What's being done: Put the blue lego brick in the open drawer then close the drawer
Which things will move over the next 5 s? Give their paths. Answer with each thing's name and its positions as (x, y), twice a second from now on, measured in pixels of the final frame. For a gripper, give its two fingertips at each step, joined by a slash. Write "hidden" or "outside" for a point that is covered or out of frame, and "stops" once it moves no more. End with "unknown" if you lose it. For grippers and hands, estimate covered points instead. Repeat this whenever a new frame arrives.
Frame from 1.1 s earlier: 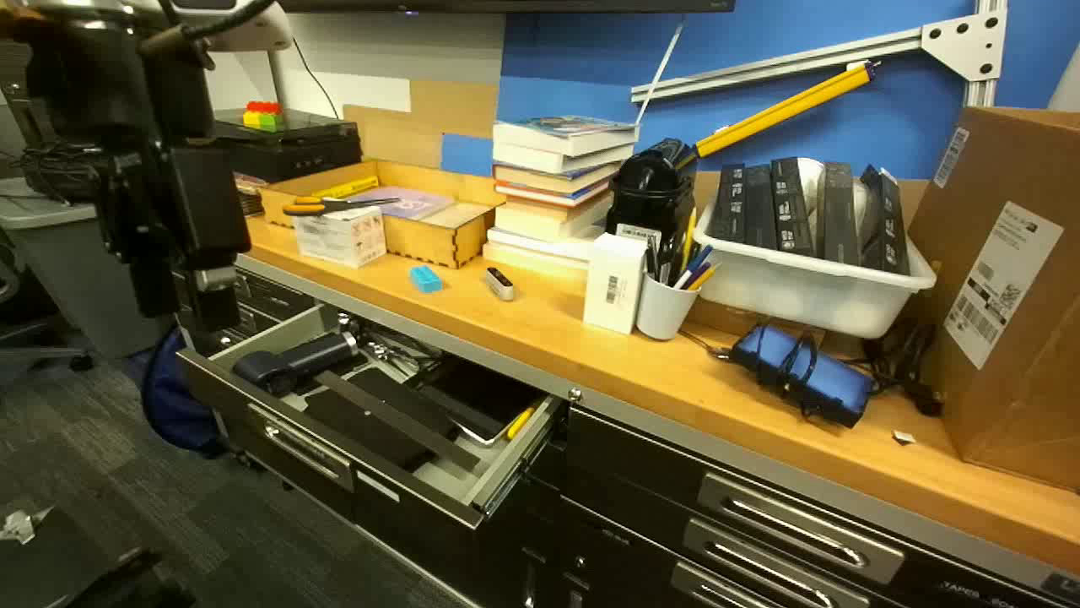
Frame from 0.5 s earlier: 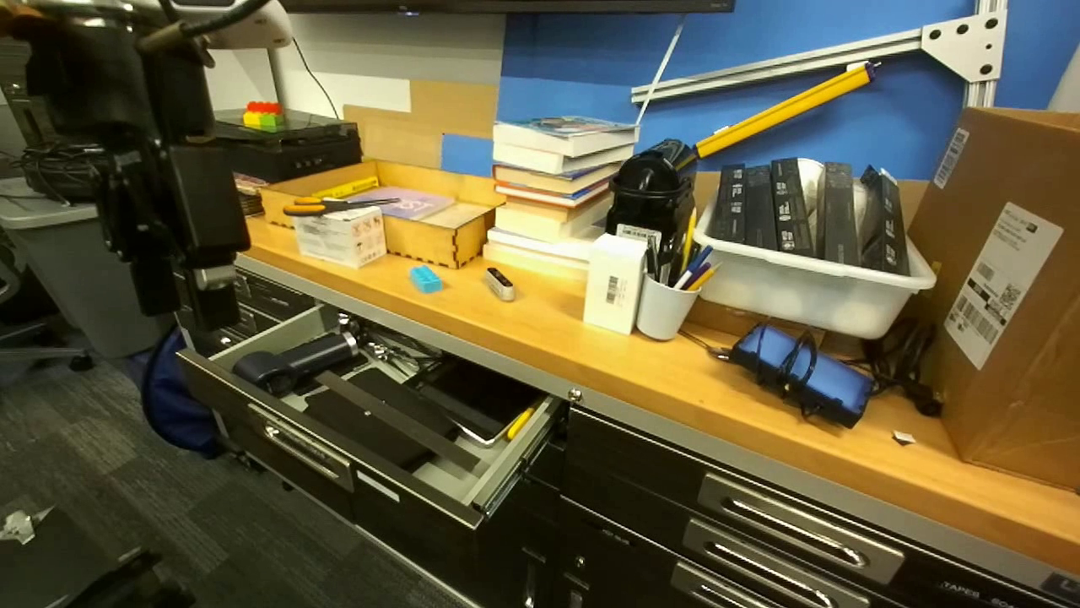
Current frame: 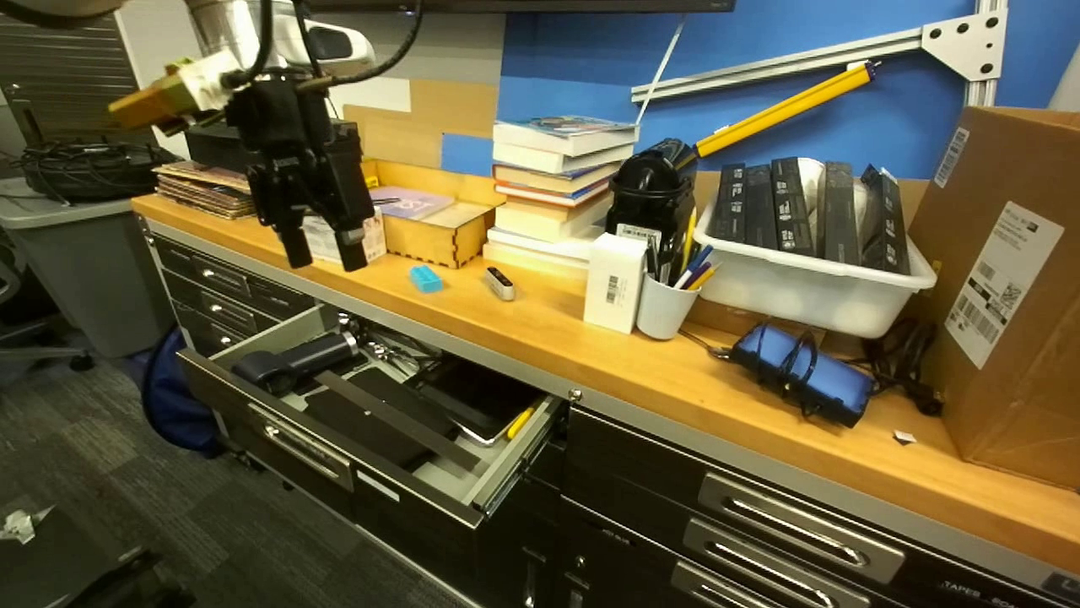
blue lego brick: (425, 279) (425, 279) (425, 279) (426, 278) (424, 282) (405, 318) (390, 385) (393, 424) hidden hidden (452, 380)
black drawer with metal handle: (371, 414) (371, 414) (371, 414) (371, 414) (371, 414) (371, 414) (371, 414) (371, 414) (371, 414) (371, 414) (413, 390)
gripper: (357, 268)/(306, 267) (395, 258)/(355, 253) (417, 271)/(389, 260) (433, 284)/(410, 272) (438, 285)/(422, 276) (417, 313)/(402, 304) (396, 397)/(384, 383) (396, 420)/(373, 402) (368, 488)/(323, 454) (368, 512)/(327, 478) (416, 455)/(389, 428)

